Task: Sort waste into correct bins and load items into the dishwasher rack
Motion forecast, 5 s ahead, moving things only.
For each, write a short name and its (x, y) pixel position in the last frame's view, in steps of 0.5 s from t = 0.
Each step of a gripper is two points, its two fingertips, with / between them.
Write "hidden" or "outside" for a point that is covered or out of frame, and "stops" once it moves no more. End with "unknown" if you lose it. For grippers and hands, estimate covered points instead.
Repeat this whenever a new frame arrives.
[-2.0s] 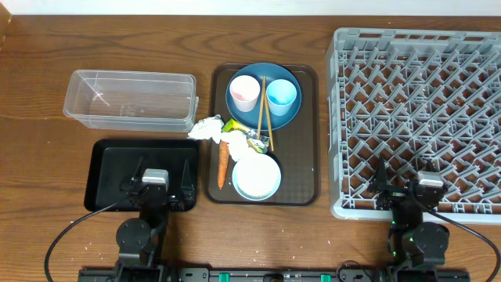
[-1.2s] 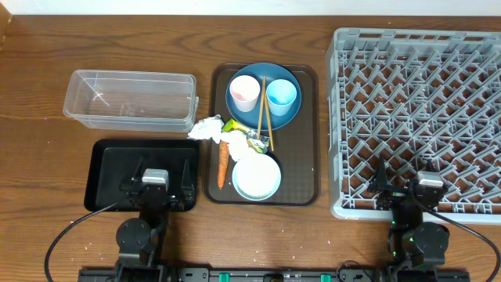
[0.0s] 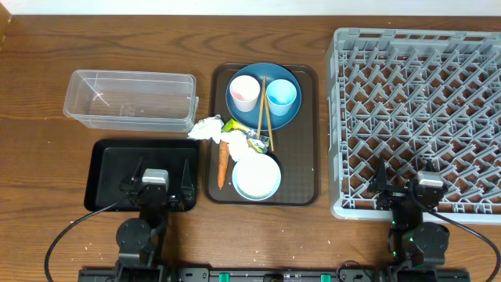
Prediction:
robot's left gripper: (144, 158)/(186, 162) (144, 158)/(186, 162) (144, 158)/(186, 162) (144, 158)/(186, 162) (151, 156)/(193, 163) (158, 149)/(201, 166) (166, 116)/(209, 132) (183, 118)/(220, 116) (186, 130)/(221, 123) (190, 104)/(227, 104) (196, 101)/(205, 101)

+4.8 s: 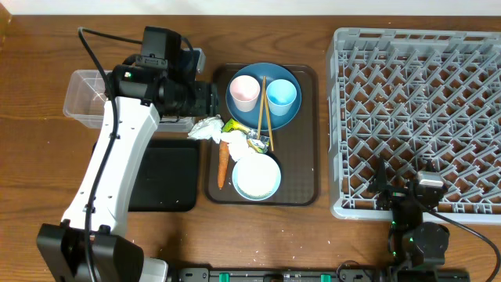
robot's left gripper: (191, 102)/(216, 103) (198, 107)/(201, 107) (194, 106)/(205, 105) (198, 114)/(209, 111) (199, 122)/(209, 115) (199, 125)/(212, 115) (200, 128)/(212, 118) (198, 131)/(212, 119) (197, 133)/(213, 120) stops

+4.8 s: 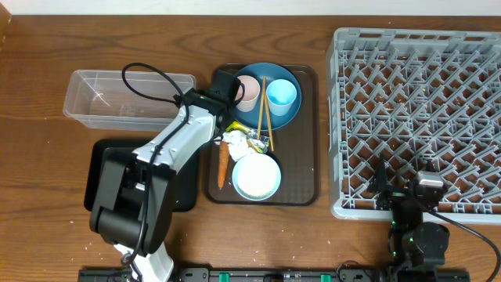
crumpled white napkin: (206, 129) (206, 128) (207, 128) hidden (144, 92) hidden hidden hidden hidden (175, 115) (175, 115)
robot's left gripper: (199, 134)/(216, 120) (205, 131)/(212, 125) (207, 119)/(208, 119) (183, 95)/(184, 94) (153, 89)/(154, 89) (178, 97)/(184, 93) (187, 97)/(190, 96) (212, 107)/(216, 106) (235, 121)/(255, 121) (243, 128)/(265, 132) (242, 132)/(263, 136)

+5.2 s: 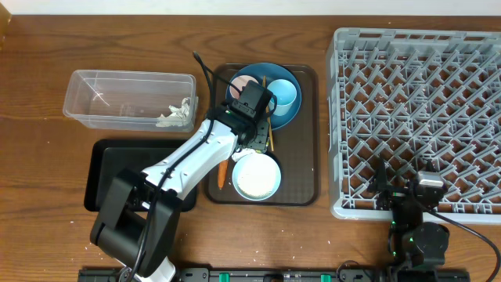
crumpled white napkin: (237, 145) (237, 145) (237, 145) (237, 145) (237, 145) (237, 145) hidden hidden hidden hidden (221, 123)
yellow-green foil wrapper: (247, 136) (247, 136) (247, 136) hidden hidden (261, 143) (245, 132) (229, 118) (237, 109) (269, 110) (247, 105)
wooden chopstick: (261, 108) (261, 107) (261, 108) (261, 108) (261, 108) (262, 107) (259, 111) (258, 115) (261, 118) stops
wooden chopstick: (268, 120) (268, 120) (268, 120) (268, 120) (268, 117) (268, 114) (246, 88) (222, 66) (225, 63) (266, 67) (240, 62)
robot's left gripper: (244, 133)/(260, 136) (250, 135)/(252, 135) (244, 133)/(259, 136) (238, 135)/(262, 139) (246, 143)/(263, 145) (257, 145)/(258, 145) (245, 133)/(246, 134) (212, 110)/(212, 110) (218, 112)/(219, 112) (259, 116)/(259, 116) (235, 110)/(236, 110)

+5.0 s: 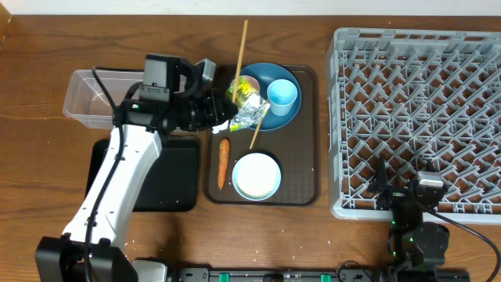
crumpled white napkin: (221, 123) hidden hidden (234, 131) stops
yellow-green foil wrapper: (247, 105) (255, 141) (259, 154) (261, 165) (259, 165) (259, 165) (260, 166) (261, 166) (262, 161) (251, 132) (176, 89)
wooden chopstick: (261, 118) (261, 118) (255, 117) (250, 116) stops
wooden chopstick: (240, 62) (250, 103) (263, 110) (273, 114) stops
robot's left gripper: (235, 110)/(236, 110) (244, 145)/(244, 145) (247, 154)/(256, 154) (240, 162)/(256, 163) (231, 176)/(253, 176) (245, 176)/(263, 177) (245, 175)/(263, 177) (244, 181)/(257, 183) (250, 181)/(251, 181) (250, 152)/(251, 152) (169, 109)/(170, 109)

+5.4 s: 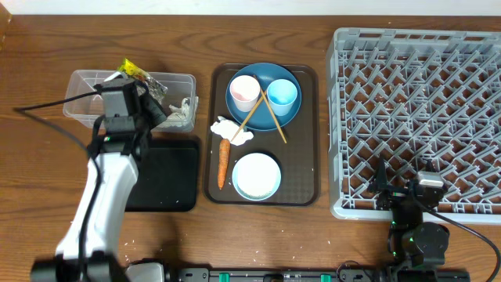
crumpled white napkin: (232, 131) (232, 131) (232, 131) (232, 131) (232, 131) (232, 131) (233, 132) (233, 130) (208, 111) (179, 97) hidden
yellow-green foil wrapper: (144, 81) (162, 110) stops
robot's left gripper: (146, 105)/(147, 105) (134, 105)/(157, 91) (168, 128)/(191, 115) (200, 131)/(222, 119) (210, 130)/(228, 118) (214, 130)/(233, 120) (216, 131)/(230, 123) (223, 126)/(224, 126) (208, 100)/(209, 99) (141, 99)/(141, 98) (137, 104)/(150, 91)

